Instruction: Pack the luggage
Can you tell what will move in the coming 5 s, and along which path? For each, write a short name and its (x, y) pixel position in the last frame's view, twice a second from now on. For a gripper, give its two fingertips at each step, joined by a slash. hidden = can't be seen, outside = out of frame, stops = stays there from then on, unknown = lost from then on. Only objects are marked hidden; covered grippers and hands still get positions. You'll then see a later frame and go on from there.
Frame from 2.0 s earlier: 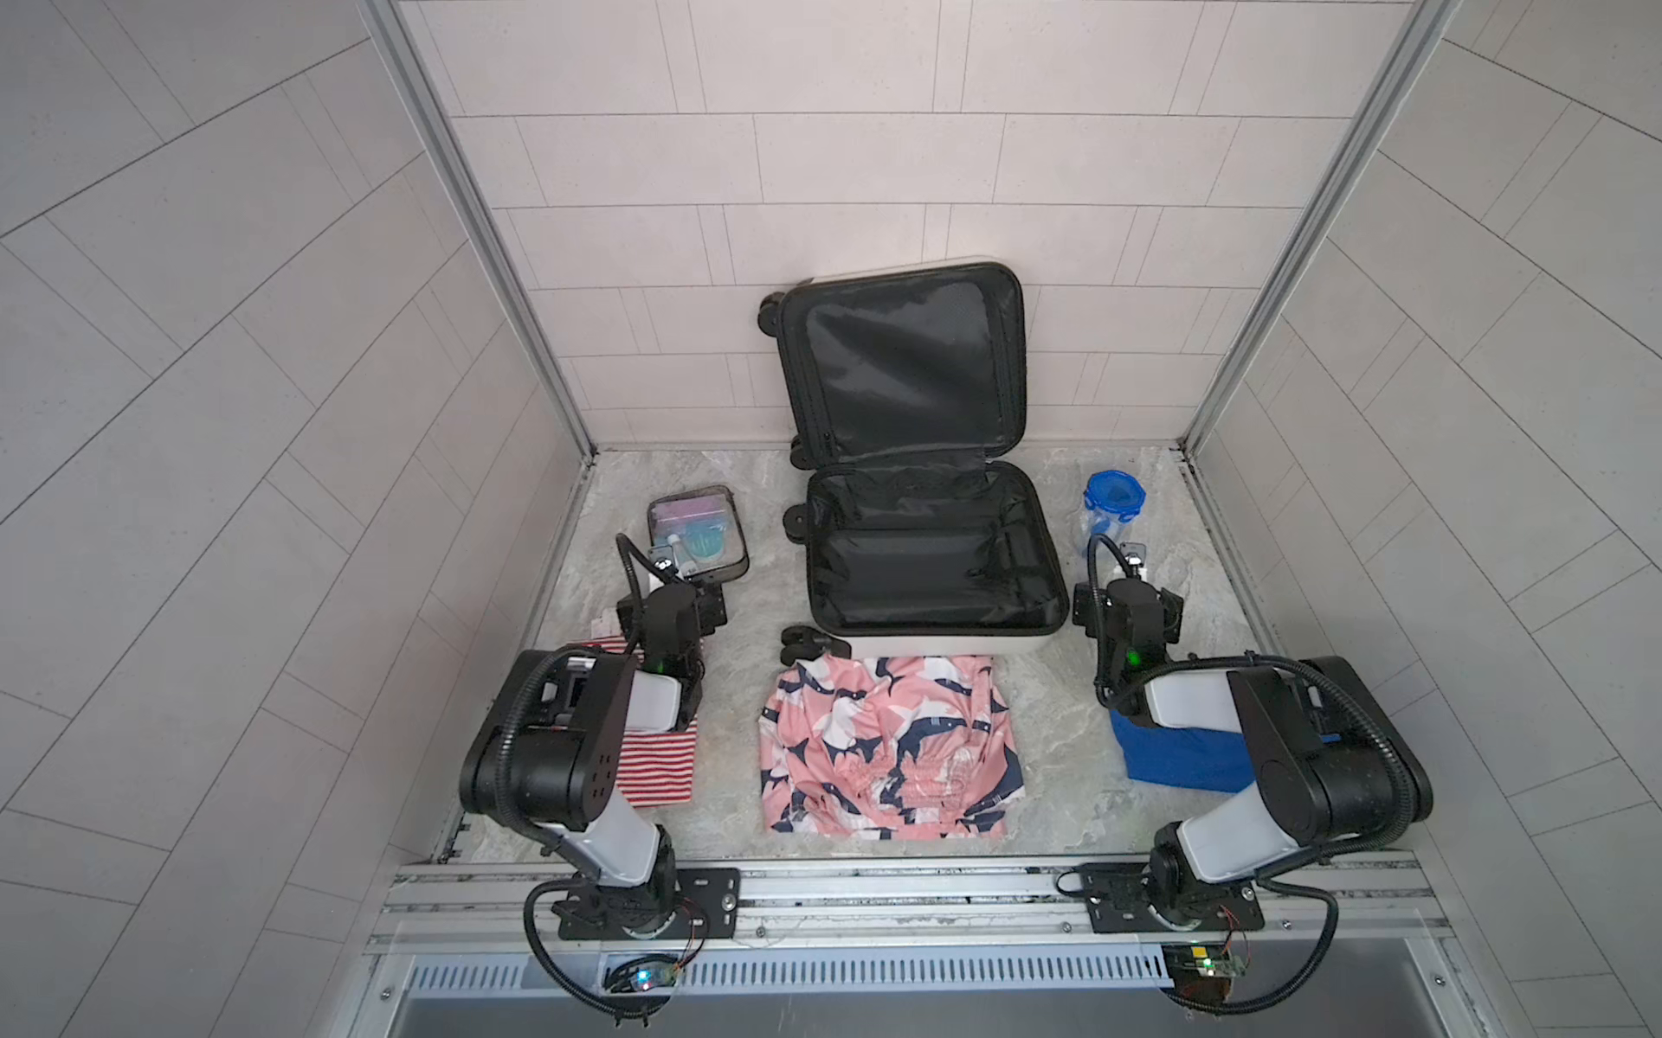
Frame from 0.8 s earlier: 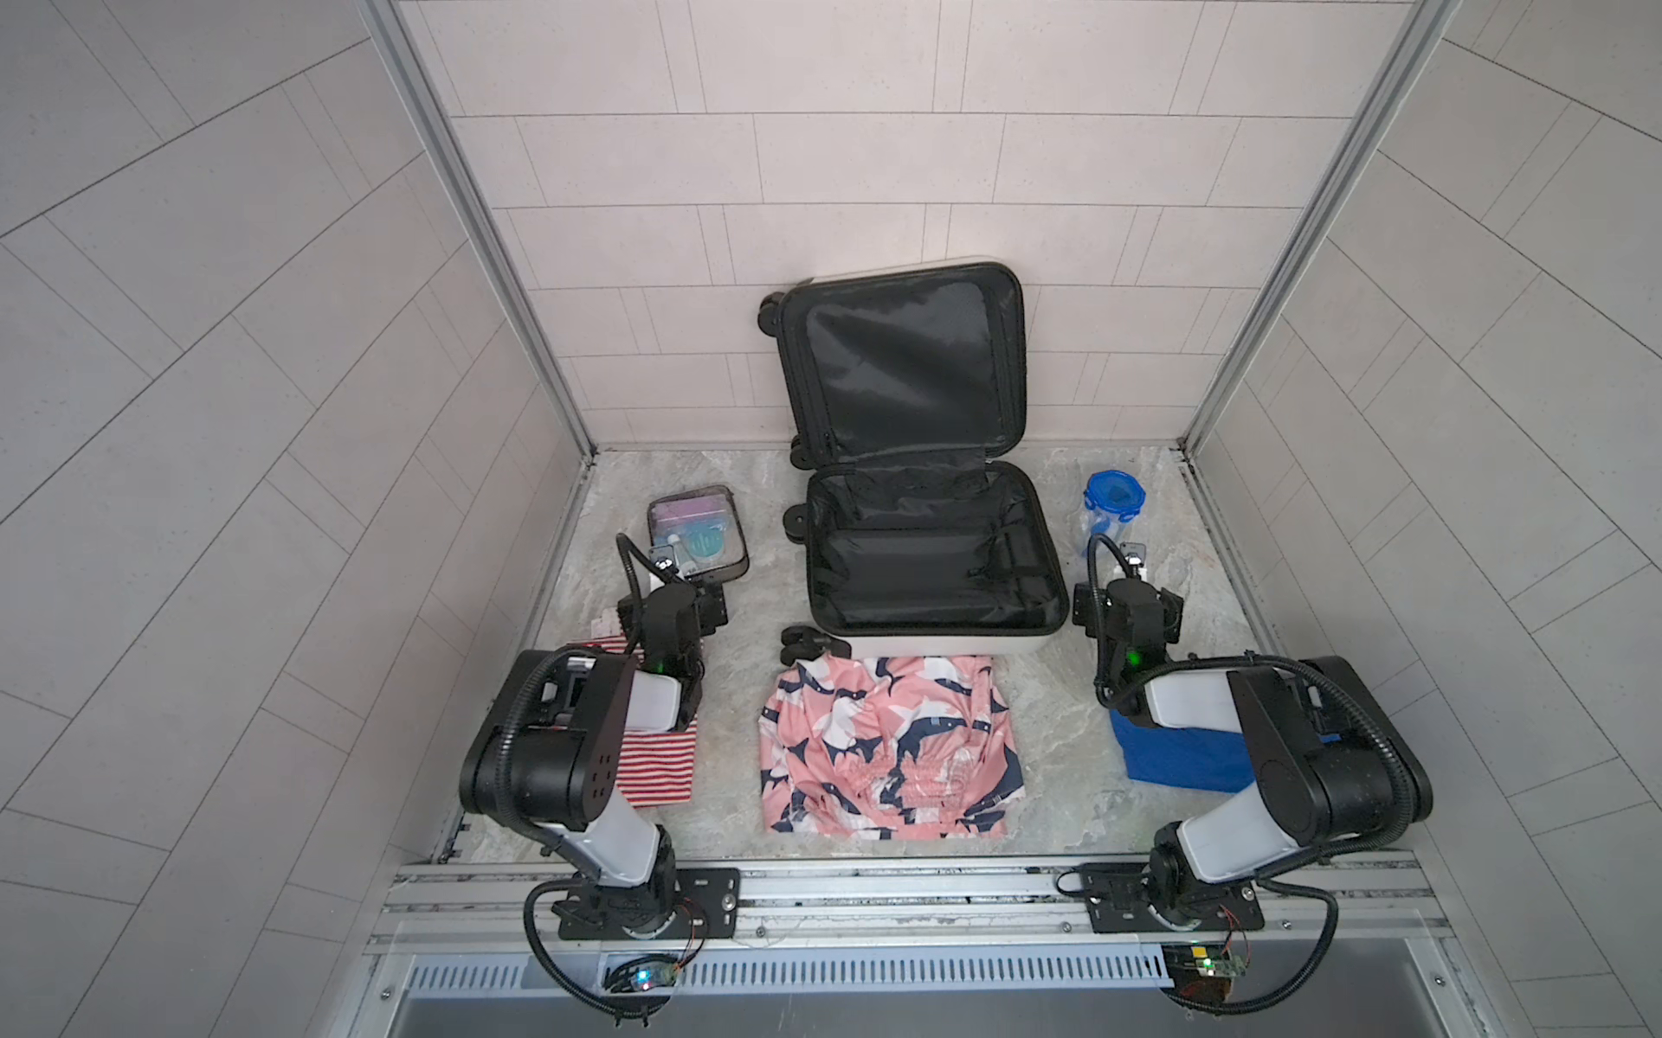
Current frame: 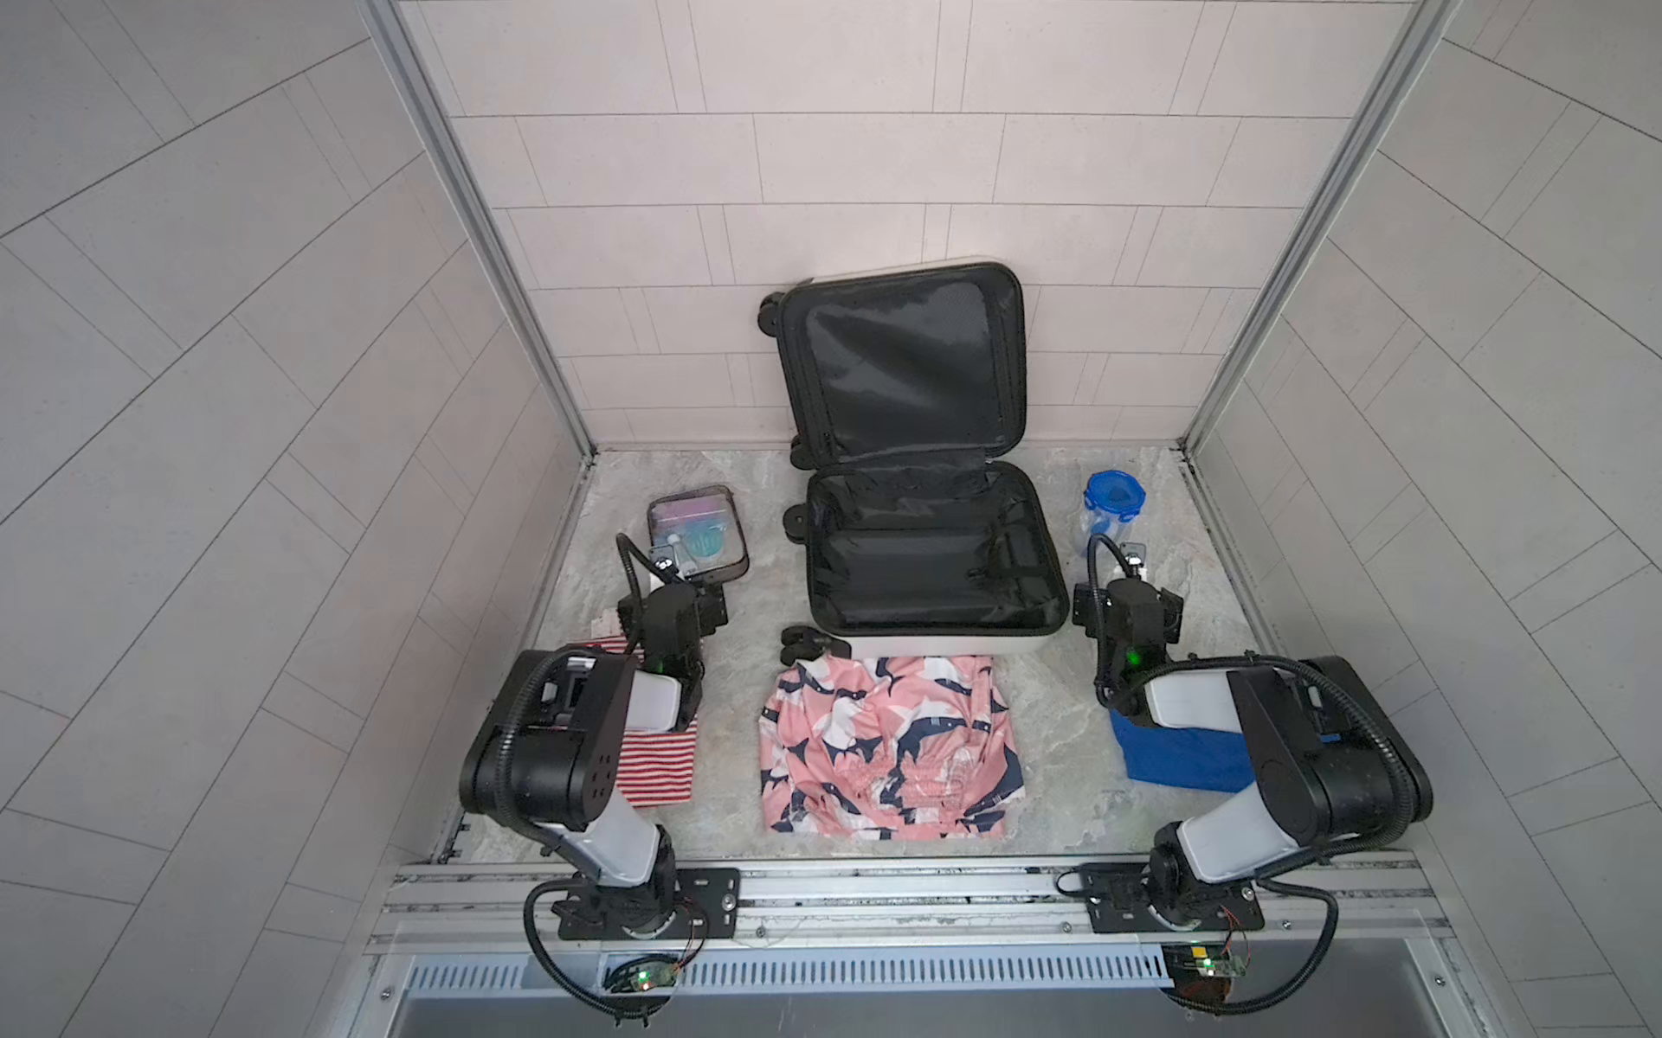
left gripper: (639, 599)/(709, 589) (639, 599)/(709, 589) (625, 588)/(702, 572) (627, 554)/(692, 540) (682, 581)/(722, 586) (740, 654)/(769, 677) (792, 698)/(805, 734) (800, 706)/(810, 740) (809, 713)/(816, 736) stops
right gripper: (1166, 605)/(1088, 594) (1166, 605)/(1088, 594) (1182, 596)/(1099, 584) (1185, 566)/(1121, 564) (1119, 576)/(1094, 598) (1036, 623)/(1034, 659) (1002, 672)/(1000, 711) (995, 693)/(992, 732) (980, 707)/(979, 733) (966, 721)/(966, 734) (953, 715)/(953, 727)

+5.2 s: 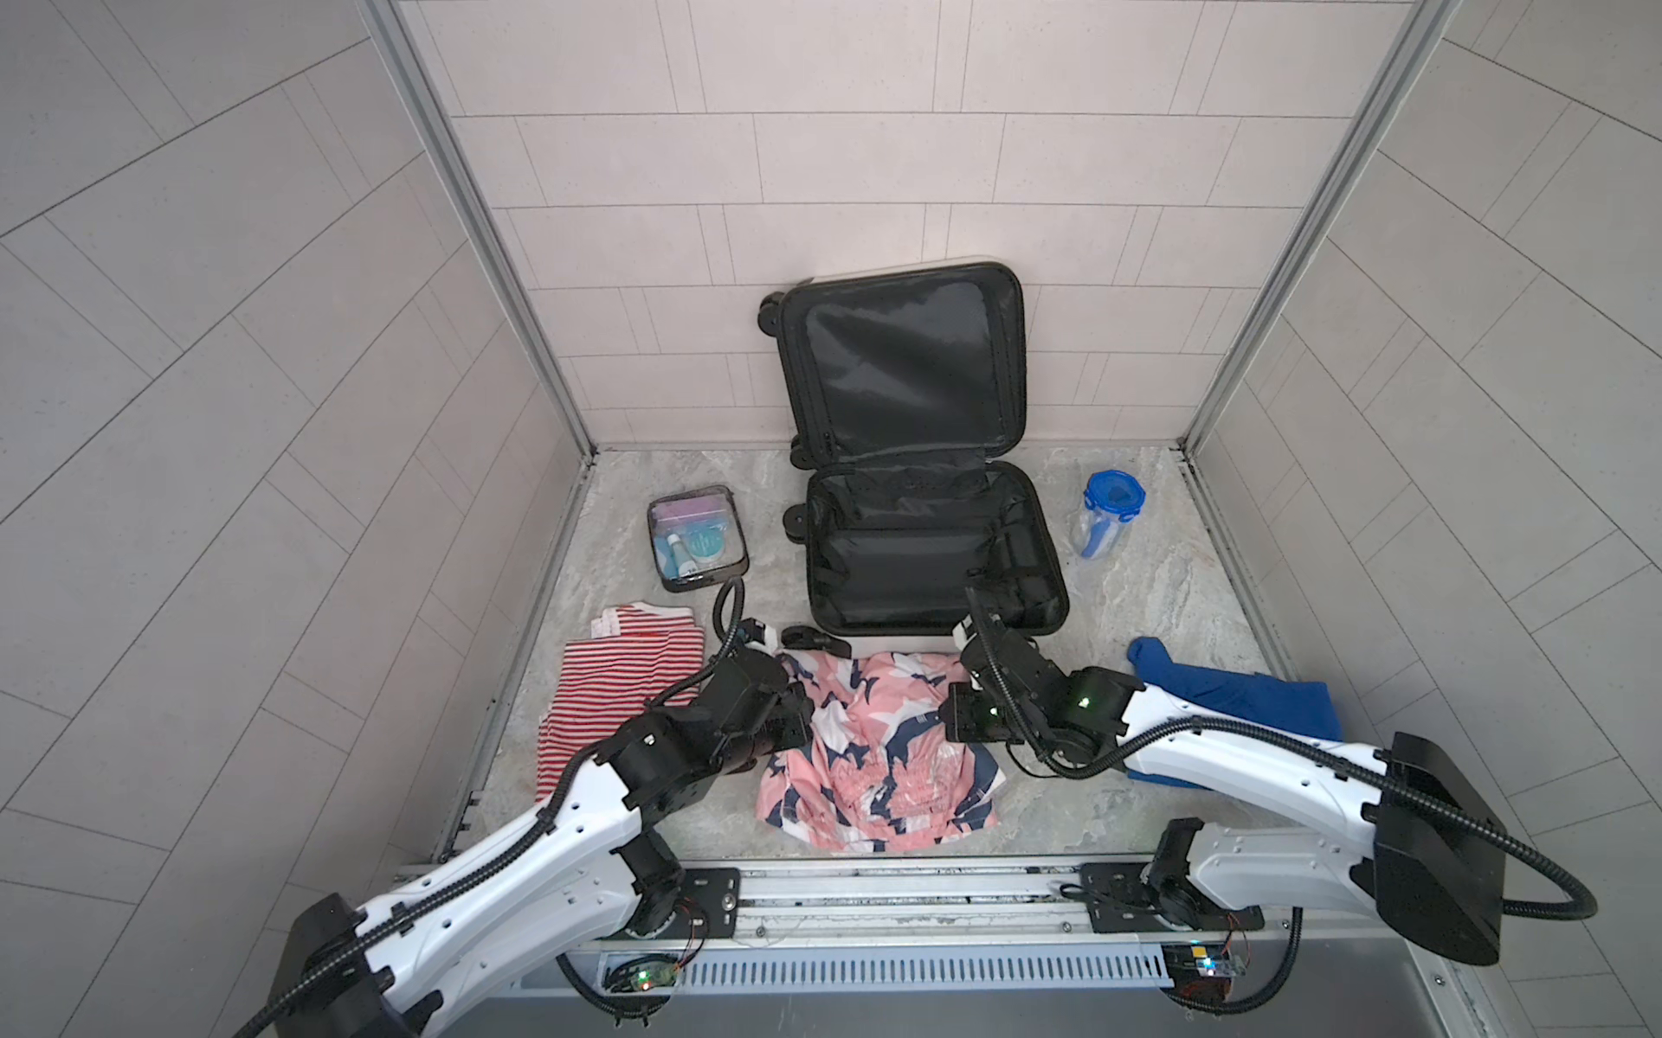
pink and navy patterned garment: (878, 753) (911, 663) (945, 573) (940, 544) (923, 551) stops
left gripper: (808, 711)/(810, 724) (852, 628)/(855, 640) (896, 545)/(899, 555) (897, 510)/(900, 520) (876, 505)/(878, 518) (864, 494)/(867, 517) (847, 475)/(850, 504) (833, 519)/(834, 554) (843, 626)/(839, 665) (860, 649)/(853, 688) (868, 650)/(860, 690)
right gripper: (948, 711)/(948, 724) (974, 623)/(973, 635) (1000, 536)/(998, 547) (991, 498)/(989, 509) (976, 491)/(976, 505) (989, 479)/(989, 502) (1009, 470)/(1009, 502) (1059, 527)/(1057, 566) (1102, 645)/(1093, 684) (1110, 675)/(1098, 711) (1110, 687)/(1101, 713)

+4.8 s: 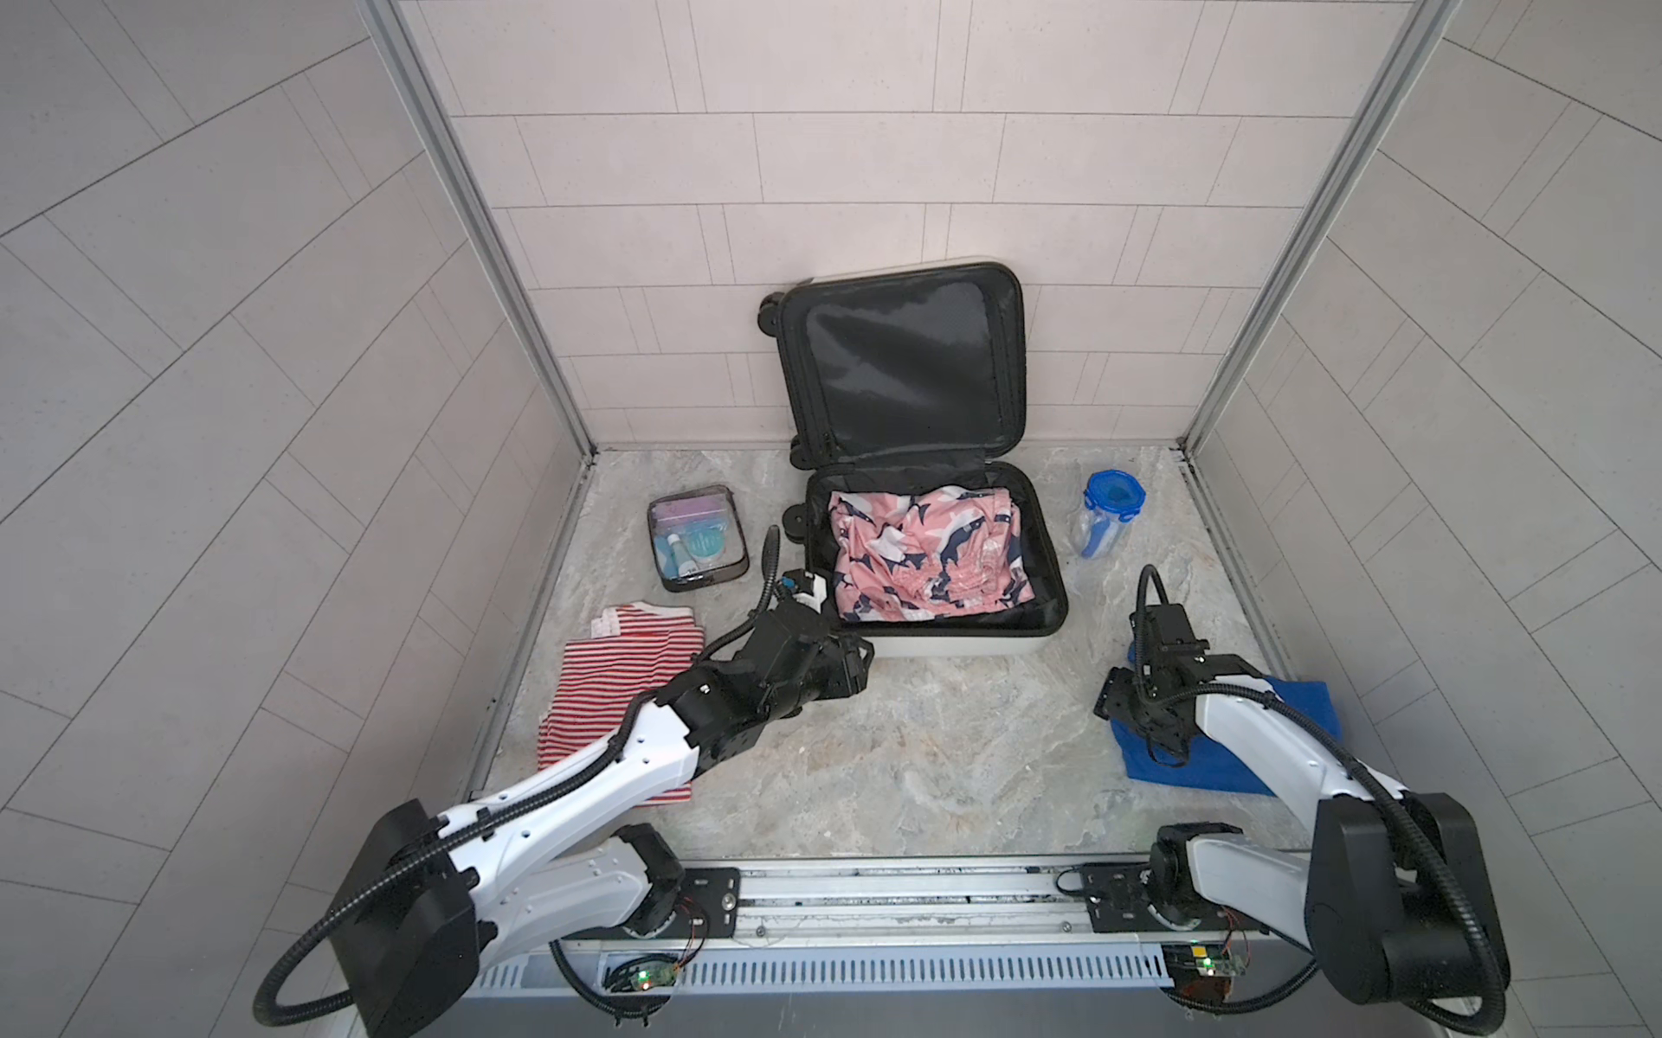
blue folded shirt: (1226, 729) (1218, 724) (1169, 727) (1149, 729) (1130, 732) (1111, 734) (1106, 734) (1091, 734) (1005, 734) (940, 734) (942, 733)
left gripper: (870, 649)/(862, 688) (865, 651)/(857, 693) (857, 657)/(852, 698) (846, 664)/(842, 704) (834, 672)/(833, 710) (823, 680)/(823, 716) (843, 673)/(841, 710) (857, 664)/(852, 703) (836, 670)/(834, 708) (813, 680)/(815, 719) (833, 676)/(833, 706)
right gripper: (1111, 680)/(1098, 714) (1109, 698)/(1104, 711) (1070, 724)/(1067, 737) (1034, 723)/(1033, 743) (999, 722)/(998, 749) (963, 721)/(963, 755) (974, 733)/(974, 757) (971, 747)/(971, 763) (896, 750)/(898, 766) (831, 755)/(834, 771) (851, 742)/(857, 764)

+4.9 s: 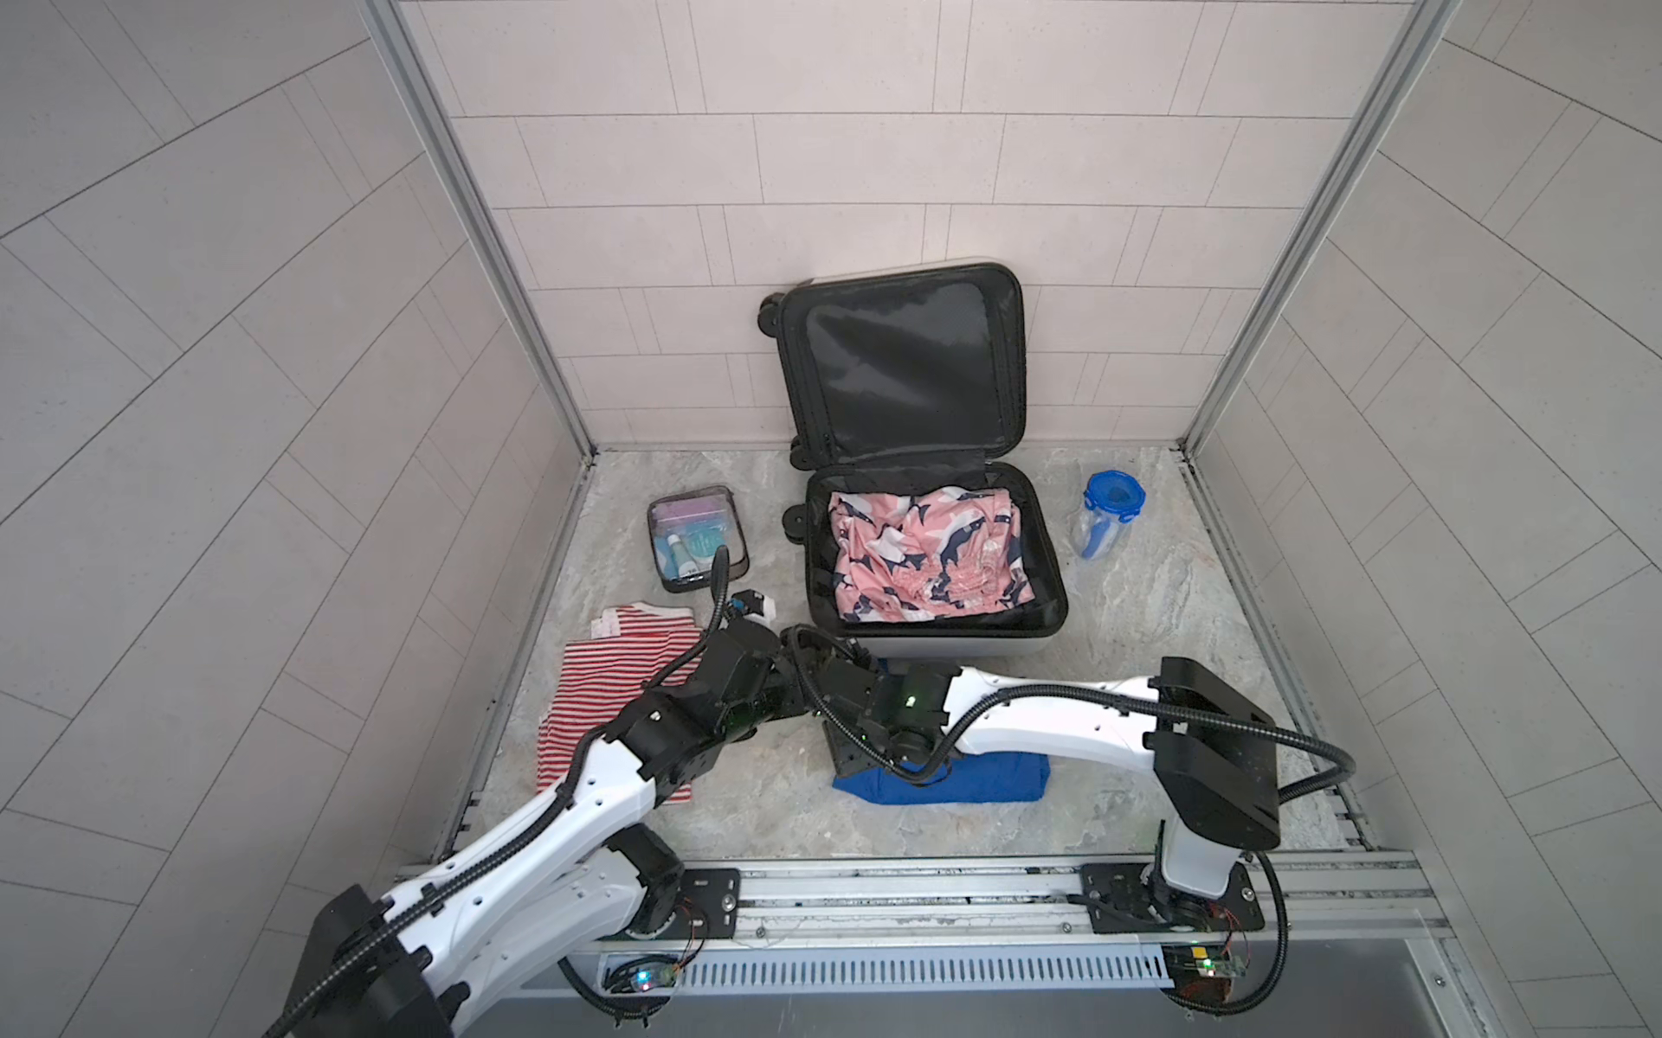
blue folded shirt: (940, 734) (950, 729) (956, 727) (945, 729) (945, 729) (951, 729) (961, 737) (966, 713) (936, 564) (923, 512) (922, 521)
left gripper: (828, 672)/(828, 706) (852, 690)/(852, 706) (860, 696)/(857, 711) (852, 729)/(847, 765) (886, 708)/(878, 745) (906, 716)/(898, 747) (901, 740)/(898, 750) (909, 708)/(906, 719) (887, 570)/(887, 580) (877, 511)/(877, 522) (877, 518)/(877, 528)
right gripper: (839, 750)/(844, 768) (901, 711)/(911, 747) (1015, 683)/(1021, 721) (1044, 729)/(1049, 766) (1023, 716)/(1026, 753) (1015, 711)/(1018, 742) (1028, 729)/(1028, 740) (1023, 695)/(1026, 706) (973, 546)/(976, 556) (961, 485)/(964, 496) (965, 488)/(968, 498)

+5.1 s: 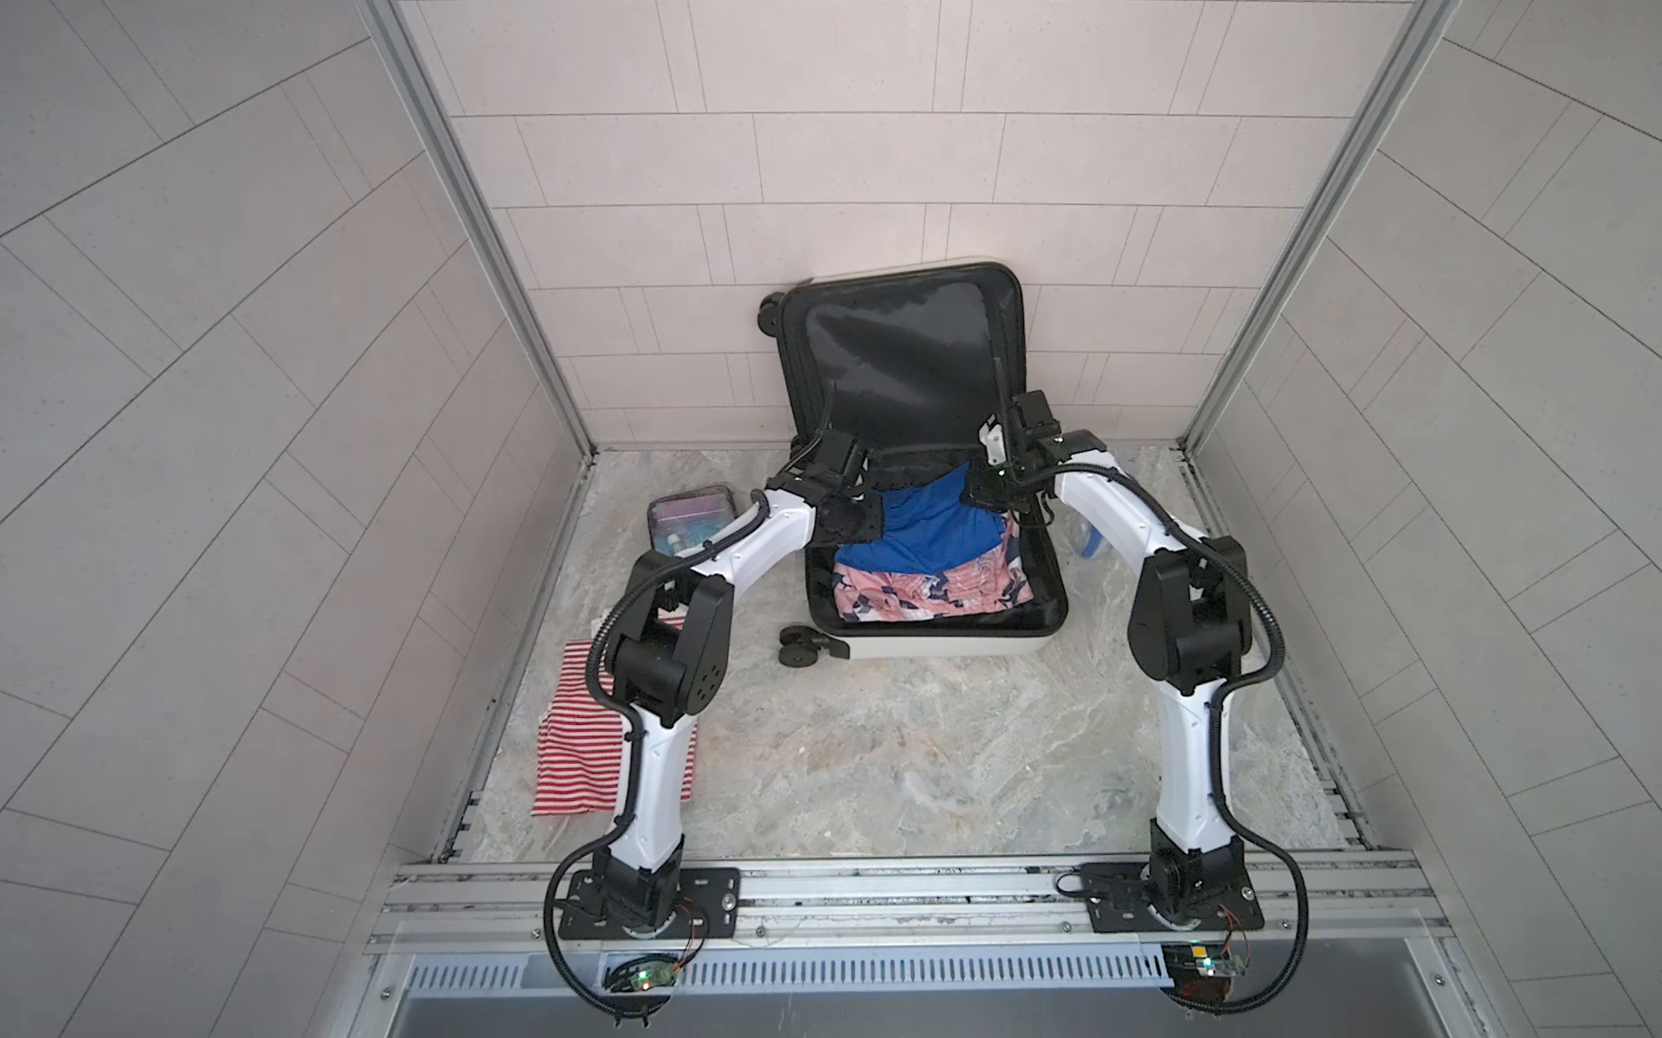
red and white striped shirt: (621, 711) (621, 711) (621, 711) (621, 711) (621, 711) (621, 711) (621, 710) (623, 707) (635, 699) (679, 700) (736, 726)
left gripper: (878, 522)/(878, 532) (872, 524)/(872, 535) (870, 519)/(870, 537) (867, 509)/(867, 535) (836, 477)/(836, 509) (748, 622)/(773, 619) (714, 711)/(743, 694) (701, 769)/(724, 747) (711, 758)/(724, 742) (756, 730)/(765, 720) (823, 721)/(826, 727)
right gripper: (966, 490)/(969, 501) (966, 487)/(969, 502) (989, 465)/(992, 490) (958, 485)/(961, 511) (956, 509)/(958, 535) (962, 498)/(965, 524) (956, 558)/(966, 589) (949, 620)/(967, 657) (955, 620)/(973, 657) (960, 622)/(978, 658) (981, 631)/(999, 668)

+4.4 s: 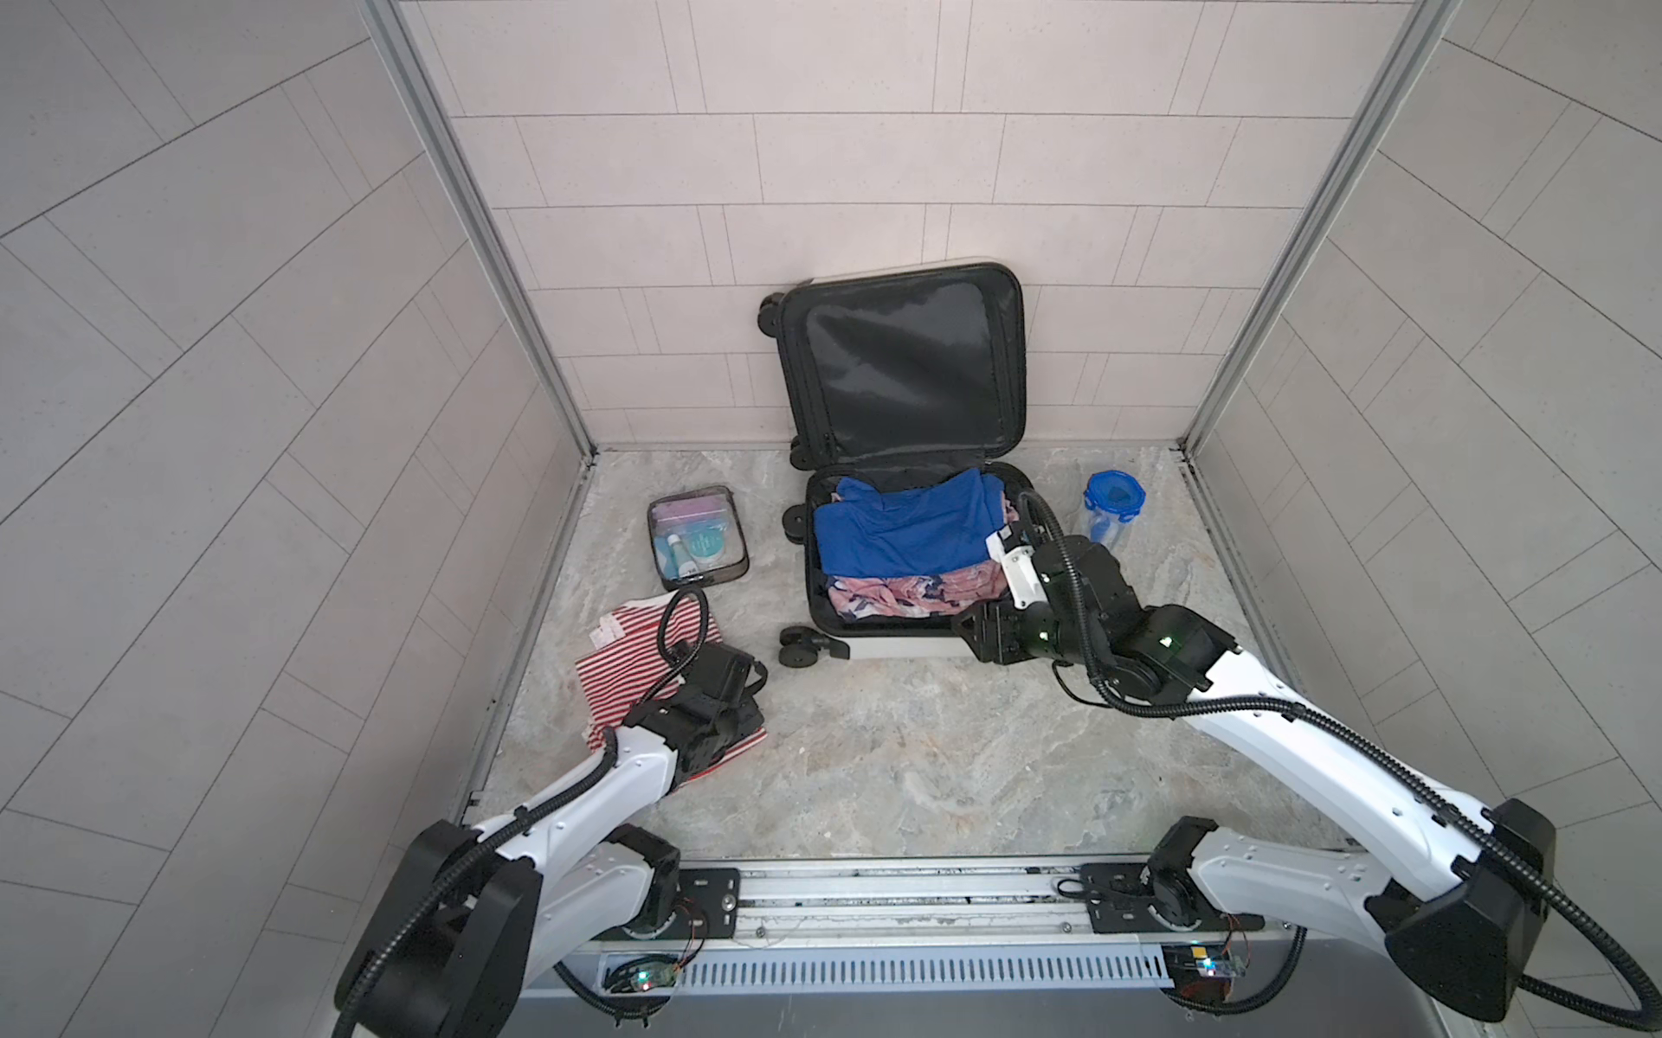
red and white striped shirt: (667, 695) (725, 721) (782, 746) (839, 771) (839, 771) (838, 771) (837, 771) (841, 770) (867, 765) (890, 760) (914, 755)
left gripper: (743, 732)/(753, 719) (809, 723)/(814, 726) (876, 714)/(874, 733) (943, 706)/(935, 740) (816, 697)/(814, 732) (765, 697)/(767, 733) (763, 703)/(770, 740) (762, 706)/(772, 743) (775, 696)/(783, 734) (808, 697)/(813, 733) (842, 698)/(843, 732)
right gripper: (956, 620)/(974, 657) (976, 629)/(995, 666) (997, 638)/(1015, 676) (1018, 646)/(1036, 685) (986, 705)/(990, 743) (960, 731)/(958, 762) (937, 734)/(937, 757) (927, 736)/(927, 751) (960, 732)/(960, 745) (981, 731)/(981, 744) (1003, 730)/(1003, 743)

